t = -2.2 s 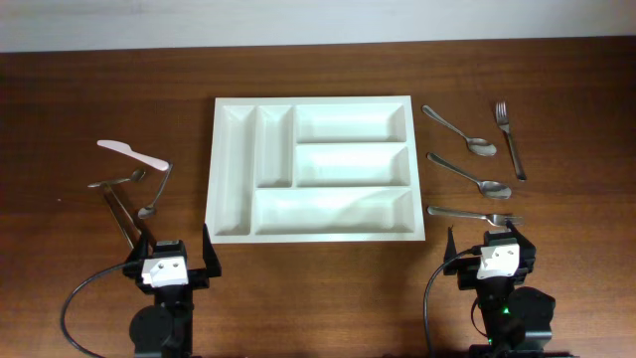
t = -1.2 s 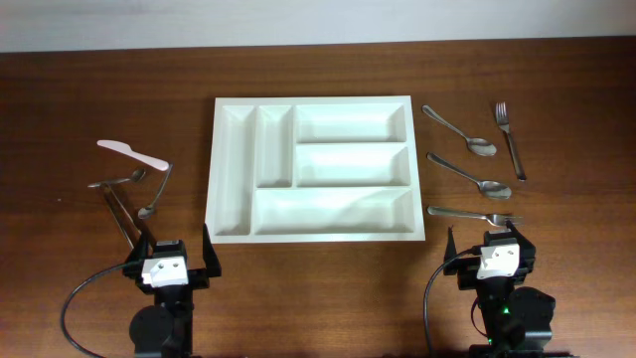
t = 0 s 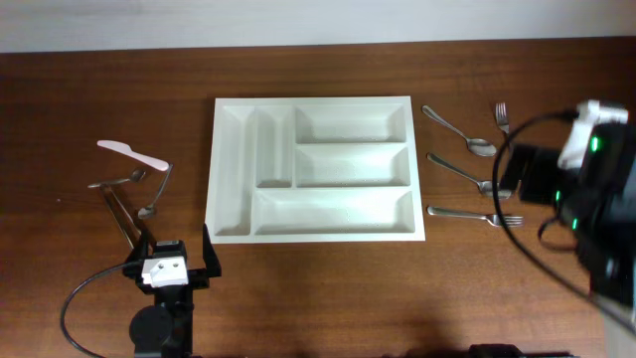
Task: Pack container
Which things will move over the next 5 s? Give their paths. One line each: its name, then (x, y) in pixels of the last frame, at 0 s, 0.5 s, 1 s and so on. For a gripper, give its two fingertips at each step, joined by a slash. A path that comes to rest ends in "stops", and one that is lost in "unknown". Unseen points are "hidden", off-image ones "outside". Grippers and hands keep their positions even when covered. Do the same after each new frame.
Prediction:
large metal spoon: (474, 178) (474, 178) (474, 178) (474, 178) (474, 178) (468, 175) (462, 173) (458, 171) stops
robot's right gripper: (512, 148)/(580, 159) (508, 122)/(569, 132) (511, 154)/(549, 173) (491, 167)/(520, 187) (482, 177)/(508, 196) (483, 181)/(497, 192) (489, 183)/(493, 185) (491, 178)/(493, 180) (483, 167)/(495, 178) (479, 175)/(487, 184) (482, 178)/(482, 178)

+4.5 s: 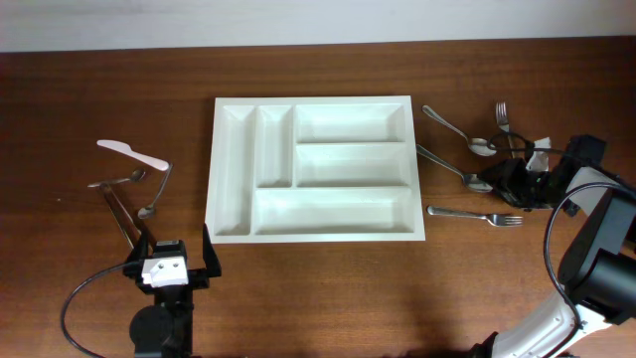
large metal spoon: (458, 171) (455, 169) (452, 167) (456, 165) (471, 159) (468, 145) (461, 129) (429, 121) (384, 125) (370, 128) (358, 132)
robot's right gripper: (479, 175)/(487, 184) (482, 178)/(482, 178) (482, 177)/(482, 177) (488, 177)/(488, 177) (509, 170)/(509, 170) (507, 168)/(507, 169) (524, 135)/(524, 135) (464, 119)/(464, 119) (418, 108)/(418, 108) (402, 120)/(402, 120) (390, 124)/(410, 129)

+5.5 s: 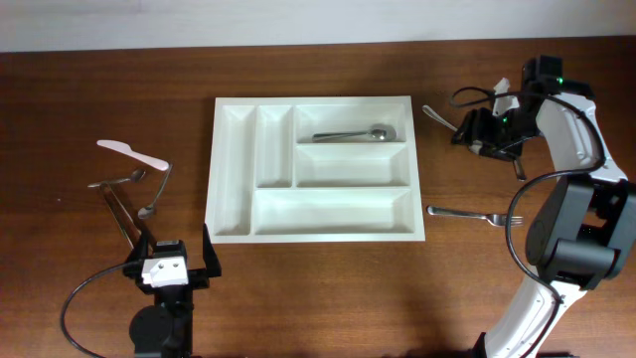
large metal spoon: (463, 134) (463, 134) (461, 133) (459, 132) (452, 128) (452, 121) (456, 111) (446, 89) (401, 93) (371, 110) (355, 132)
robot's right gripper: (453, 141)/(478, 151) (475, 144)/(503, 155) (470, 145)/(493, 156) (468, 140)/(487, 150) (474, 144)/(479, 147) (472, 142)/(472, 142) (475, 135)/(475, 135) (484, 108)/(484, 108) (424, 109)/(424, 109) (413, 114)/(413, 114) (383, 126)/(409, 121)

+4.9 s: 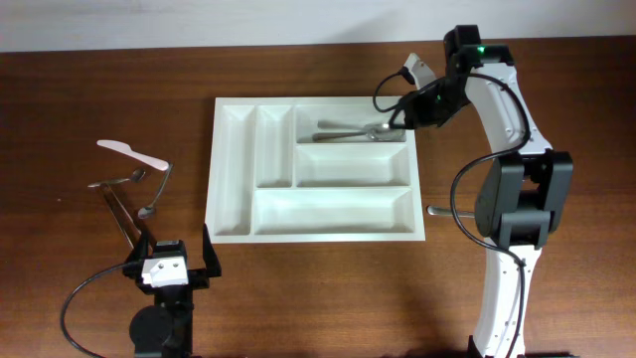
metal fork: hidden hidden (510, 140) (510, 140) (508, 141) (505, 141) (507, 130) (482, 112) (413, 110) (367, 126) (357, 148)
robot's right gripper: (390, 125)/(404, 121) (411, 108)/(442, 107) (487, 115)/(528, 118) (505, 138)/(539, 144) (499, 144)/(521, 149) (503, 145)/(503, 146) (504, 140)/(504, 140) (500, 103)/(501, 103) (404, 111)/(404, 111) (361, 125)/(361, 125) (360, 154)/(361, 154)

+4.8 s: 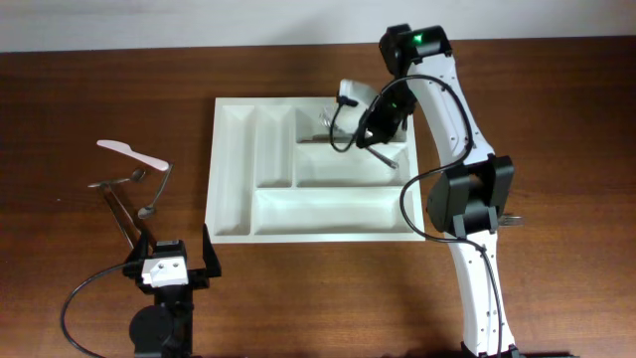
metal fork: (358, 140) (356, 162) (351, 180) stops
robot's right gripper: (359, 145)/(360, 144) (359, 166)/(359, 156) (346, 139)/(351, 122) (456, 82)/(482, 84) (468, 79)/(495, 87) (506, 62)/(529, 69) (477, 156)/(500, 164) (509, 173)/(530, 185) (514, 133)/(533, 147) (529, 118)/(550, 131) (521, 150)/(541, 168)

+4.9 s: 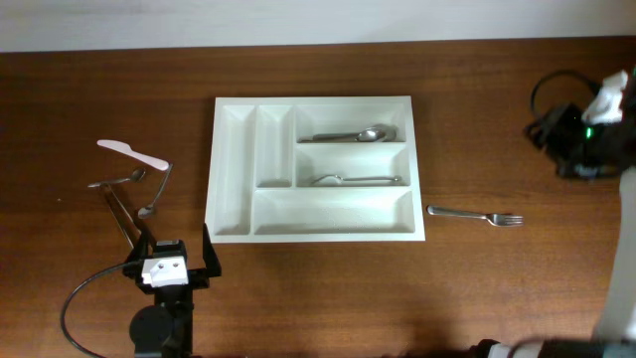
metal fork: (477, 216) (477, 216) (477, 216) (477, 216) (475, 216) (472, 218) (493, 194) (465, 174) (392, 170) (362, 170) (360, 172)
robot's right gripper: (525, 130)/(545, 147) (516, 204)/(536, 223) (520, 211)/(538, 228) (514, 220)/(527, 239) (506, 211)/(515, 226) (504, 220)/(504, 220) (527, 197)/(527, 197) (545, 136)/(545, 136) (416, 129)/(416, 129) (375, 137)/(401, 157) (456, 107)/(494, 127)

